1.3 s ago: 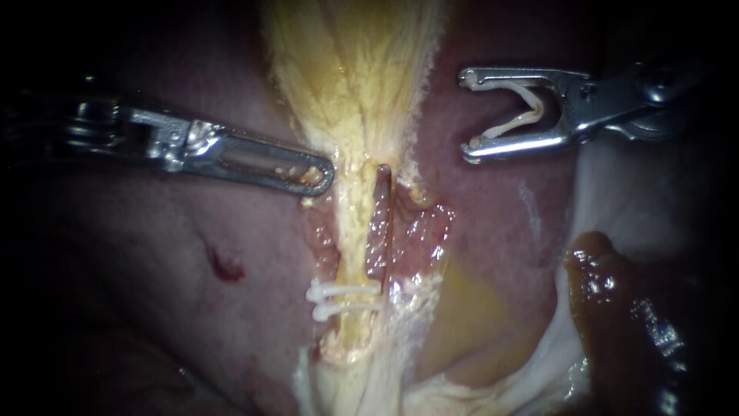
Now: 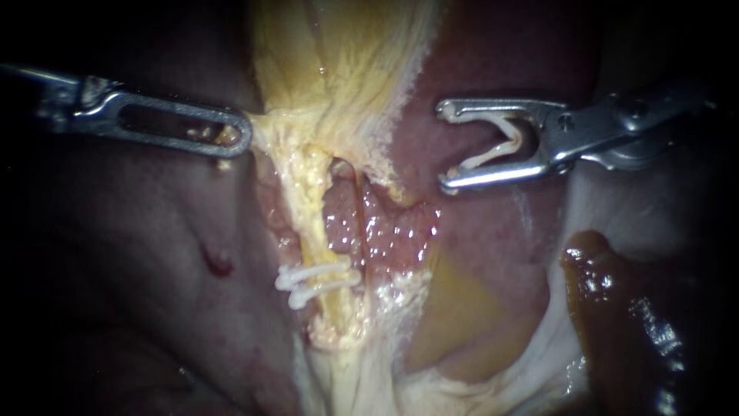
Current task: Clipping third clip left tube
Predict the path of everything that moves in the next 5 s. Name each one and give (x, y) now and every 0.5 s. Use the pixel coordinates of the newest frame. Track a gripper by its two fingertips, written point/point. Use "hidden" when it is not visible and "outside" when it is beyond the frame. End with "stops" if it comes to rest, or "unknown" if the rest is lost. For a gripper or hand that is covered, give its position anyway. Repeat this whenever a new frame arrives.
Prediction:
white surgical clip: (486, 141) (445, 175) (404, 209) (374, 232) (354, 244) (326, 262) (305, 266) (301, 250) (300, 250) (300, 254) (301, 257)
left gripper: (252, 133)/(248, 140) (253, 133)/(249, 140) (254, 133)/(250, 140) (254, 133)/(251, 140) (255, 134)/(252, 141) (259, 135)/(255, 142) (264, 136)/(260, 143) stops
right gripper: (438, 109)/(441, 184) (400, 145)/(403, 215) (363, 182)/(365, 247) (335, 205)/(336, 268) (317, 219)/(314, 284) (288, 238)/(286, 305) (258, 243)/(271, 304) (255, 226)/(267, 286) (254, 228)/(265, 287) (255, 236)/(263, 284) (255, 244)/(260, 278)

